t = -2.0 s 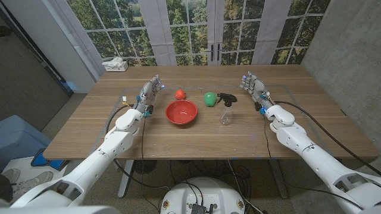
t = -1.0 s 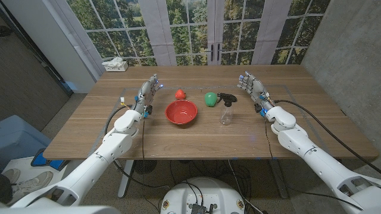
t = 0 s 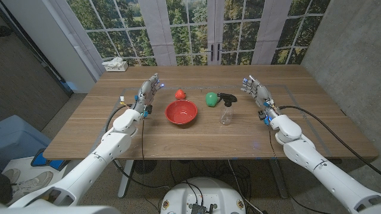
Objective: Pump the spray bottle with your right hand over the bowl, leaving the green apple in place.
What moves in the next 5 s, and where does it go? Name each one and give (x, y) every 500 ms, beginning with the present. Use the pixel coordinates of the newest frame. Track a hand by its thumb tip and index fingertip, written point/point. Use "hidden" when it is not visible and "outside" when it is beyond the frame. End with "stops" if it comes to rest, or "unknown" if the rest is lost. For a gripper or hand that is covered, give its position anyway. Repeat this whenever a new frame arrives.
right robot hand: (241, 89)/(250, 76) (243, 92)/(252, 79) (245, 96)/(253, 83) (246, 99)/(254, 86) (248, 102)/(255, 90) (248, 104)/(253, 93) (246, 106)/(248, 94) (243, 107)/(245, 96) (239, 105)/(242, 96) (233, 106)/(238, 96) (230, 106)/(234, 95)

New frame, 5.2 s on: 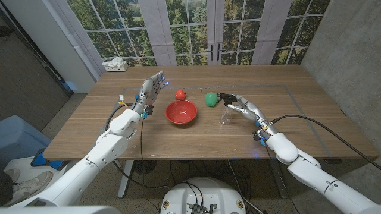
right robot hand: (228, 105)/(233, 95) (225, 105)/(230, 95) (221, 105)/(225, 95) (218, 104)/(221, 95) (217, 103)/(218, 95) (216, 103)/(216, 95) (217, 103)/(216, 96) (217, 103)/(216, 97) (218, 104)/(216, 98) stops

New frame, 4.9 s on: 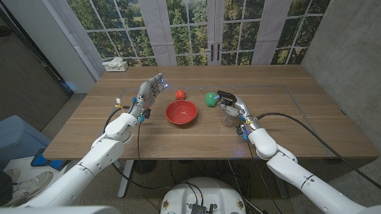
clear spray bottle with black trigger: (229, 109) (230, 107) (232, 102) (235, 98) (236, 96) (237, 96) (236, 97) (232, 97) (228, 97) (223, 96) (219, 96)
left robot hand: (168, 86)/(161, 73) (167, 85)/(161, 73) (168, 84)/(161, 72) (168, 83)/(161, 72) (167, 83)/(160, 71) (164, 84)/(158, 72) (161, 84)/(154, 73) (158, 85)/(151, 73) (156, 86)/(149, 74) (154, 86)/(146, 74) (153, 86)/(145, 75)
right robot hand: (220, 106)/(215, 97) (221, 104)/(218, 97) (224, 100)/(220, 93) (226, 96)/(223, 88) (228, 94)/(225, 87) (228, 94)/(224, 87) (226, 95)/(223, 88) (223, 95)/(220, 89) (219, 96)/(215, 89) (213, 95)/(210, 89) (209, 95)/(205, 89)

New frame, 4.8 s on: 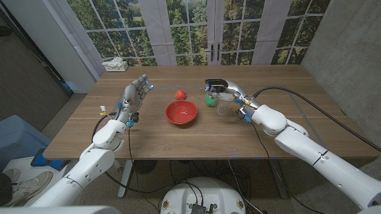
clear spray bottle with black trigger: (220, 96) (217, 95) (212, 93) (209, 93) (206, 92) (204, 92) (203, 92) stops
right robot hand: (210, 95)/(207, 89) (207, 95)/(202, 89) (204, 93)/(198, 88) (200, 93)/(194, 89) (197, 93)/(190, 90) (196, 94)/(189, 92) (195, 94)/(190, 93) (195, 95)/(190, 93) (194, 94)/(189, 93) (194, 94)/(187, 91) (193, 93)/(185, 91)

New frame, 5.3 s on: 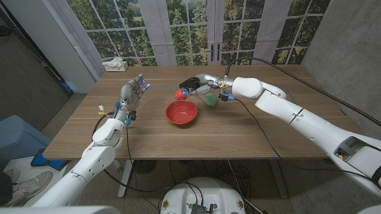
clear spray bottle with black trigger: (201, 90) (201, 89) (201, 89) (202, 88) (202, 88) (203, 87) (203, 87) (203, 86) (204, 85) (207, 84) (212, 81)
right robot hand: (192, 93)/(185, 91) (192, 93)/(185, 92) (192, 93)/(187, 92) (192, 93)/(189, 92) (193, 92)/(190, 92) (194, 91)/(190, 92) (194, 91)/(190, 91) (195, 90)/(191, 90) (196, 89)/(191, 89) (199, 86)/(193, 85) (204, 81)/(197, 80)

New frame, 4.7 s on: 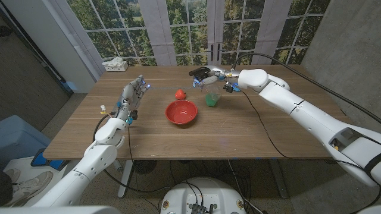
clear spray bottle with black trigger: (209, 83) (214, 80) (218, 80) (222, 79) (226, 78) (232, 77) (238, 79) (244, 82) (250, 85) (254, 88) (256, 92)
right robot hand: (200, 84)/(195, 83) (206, 80)/(199, 78) (211, 77)/(204, 75) (215, 76)/(208, 73) (219, 75)/(213, 71) (224, 74)/(219, 69) (230, 75)/(226, 70) (237, 77)/(234, 72) (243, 80)/(240, 75) (246, 84)/(245, 78) (248, 87)/(247, 82)

